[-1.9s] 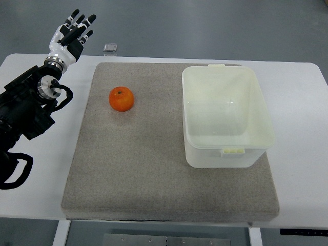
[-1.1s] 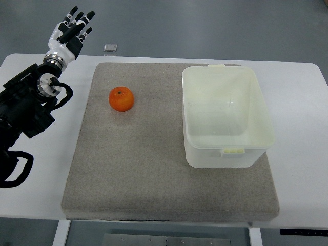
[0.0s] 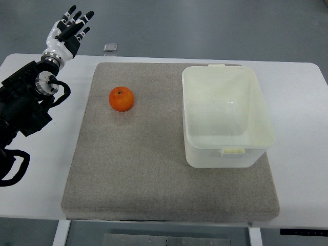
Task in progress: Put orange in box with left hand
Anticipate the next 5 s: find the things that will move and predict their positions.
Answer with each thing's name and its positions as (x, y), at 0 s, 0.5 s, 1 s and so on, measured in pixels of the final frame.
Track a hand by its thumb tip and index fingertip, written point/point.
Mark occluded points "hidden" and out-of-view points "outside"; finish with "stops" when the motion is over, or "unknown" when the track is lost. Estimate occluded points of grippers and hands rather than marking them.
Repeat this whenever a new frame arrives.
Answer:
orange: (121, 99) (121, 99) (121, 99) (121, 99) (121, 99) (121, 99) (121, 100) (120, 100) (120, 101) (118, 101) (117, 94)
black and white robot hand: (93, 12)/(75, 6) (113, 33)/(102, 13) (129, 56)/(129, 22) (124, 78)/(144, 39) (108, 95)/(134, 66) (110, 99)/(137, 77) (110, 108)/(139, 90) (110, 113)/(139, 96) (108, 113)/(138, 97) (107, 115)/(137, 100) (109, 108)/(133, 94)

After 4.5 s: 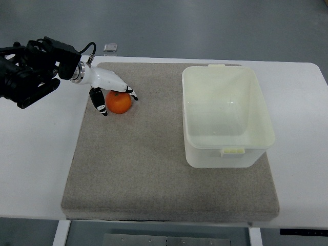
orange: (118, 101) (117, 94) (122, 80) (148, 69) (183, 65) (219, 78) (232, 96) (229, 108) (225, 117) (224, 115) (228, 110)
black and white robot hand: (107, 115)/(137, 100) (109, 108)/(133, 94) (116, 95)/(137, 81) (142, 85)/(165, 69) (175, 83)/(203, 66) (208, 96)/(241, 82) (219, 113)/(253, 101) (216, 124)/(249, 113) (213, 132)/(244, 122) (209, 123)/(243, 110) (207, 107)/(245, 89)

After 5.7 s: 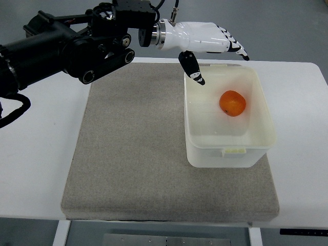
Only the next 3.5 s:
orange: (233, 104) (220, 105) (219, 104) stops
black and white robot hand: (204, 84)/(249, 60) (162, 46)/(195, 10) (129, 34)/(139, 0) (112, 28)/(105, 0) (109, 12)/(89, 0) (91, 2)/(71, 0) (98, 4)/(81, 1) (106, 7)/(91, 1)

